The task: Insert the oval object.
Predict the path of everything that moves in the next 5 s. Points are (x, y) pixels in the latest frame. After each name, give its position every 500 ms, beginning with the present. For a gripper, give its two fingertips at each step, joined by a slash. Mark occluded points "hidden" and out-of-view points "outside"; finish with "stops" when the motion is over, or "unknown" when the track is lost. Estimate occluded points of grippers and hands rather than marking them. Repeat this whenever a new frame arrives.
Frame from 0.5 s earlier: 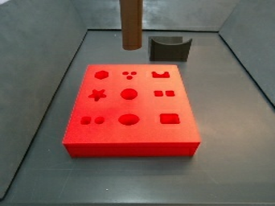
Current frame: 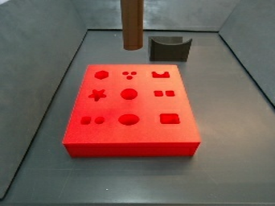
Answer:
brown oval peg: (132, 8) (128, 12) (125, 16) (127, 22) (131, 31) (128, 38) (128, 46) (133, 58) (134, 62) (134, 62) (132, 73)
robot gripper: outside outside outside outside outside (108, 10)/(144, 11) (110, 20)/(144, 23) (117, 37)/(149, 41) (118, 45)/(150, 49) (117, 46)/(149, 49) (116, 56)/(147, 61)

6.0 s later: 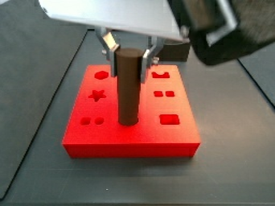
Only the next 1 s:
brown oval peg: (129, 92) (132, 98) (134, 104)
robot gripper: (115, 77)/(142, 83) (118, 83)/(145, 89) (122, 89)/(147, 96)

